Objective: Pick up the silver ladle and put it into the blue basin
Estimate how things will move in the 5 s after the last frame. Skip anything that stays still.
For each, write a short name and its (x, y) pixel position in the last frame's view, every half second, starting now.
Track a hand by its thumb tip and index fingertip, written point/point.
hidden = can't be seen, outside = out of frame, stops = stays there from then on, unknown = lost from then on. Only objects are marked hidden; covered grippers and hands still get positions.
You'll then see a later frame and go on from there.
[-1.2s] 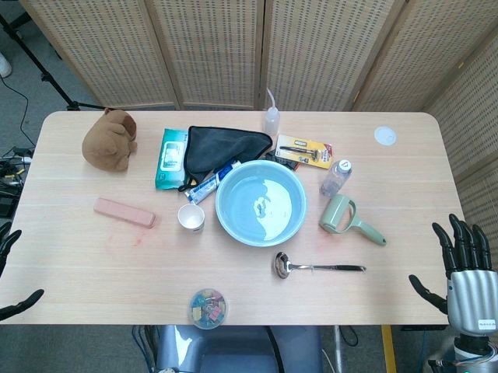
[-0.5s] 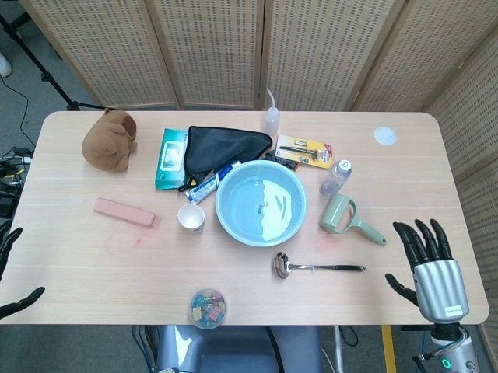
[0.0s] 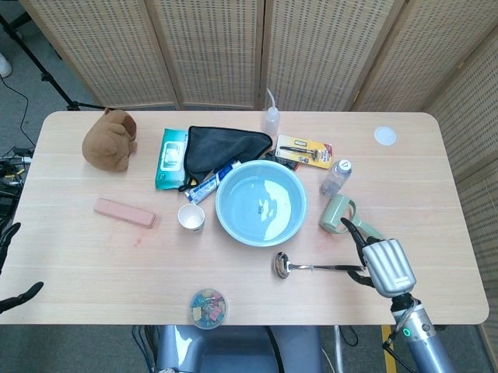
right robot hand: (349, 271)/(342, 219) (331, 272)/(324, 241) (329, 274)/(326, 253) (335, 272)/(333, 257) (338, 272)/(337, 259) (341, 272)/(339, 260) (342, 270)/(341, 262) (342, 269)/(340, 262) (341, 270)/(340, 265) (344, 269)/(343, 263) (346, 263)/(344, 256)

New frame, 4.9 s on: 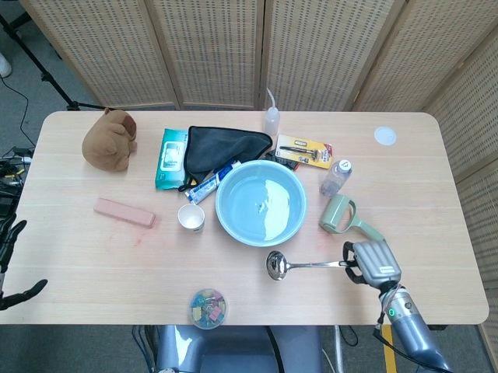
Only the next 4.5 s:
silver ladle: (310, 265) (304, 238) (304, 189) (298, 181) (287, 181) (285, 185) (287, 197) (288, 207) (290, 214) (287, 213)
left robot hand: (47, 281)/(26, 221) (45, 281)/(23, 221) (46, 280)/(25, 220) (50, 279)/(30, 219) (49, 278)/(30, 218) (50, 278)/(31, 218) (51, 278)/(33, 218) (53, 279)/(35, 219) stops
right robot hand: (347, 267)/(345, 260) (344, 239)/(342, 233) (343, 192)/(341, 185) (326, 184)/(325, 177) (307, 180)/(305, 173) (301, 182)/(300, 175) (301, 192)/(300, 186) (305, 205)/(303, 199) (309, 212)/(308, 206) (307, 211)/(306, 204)

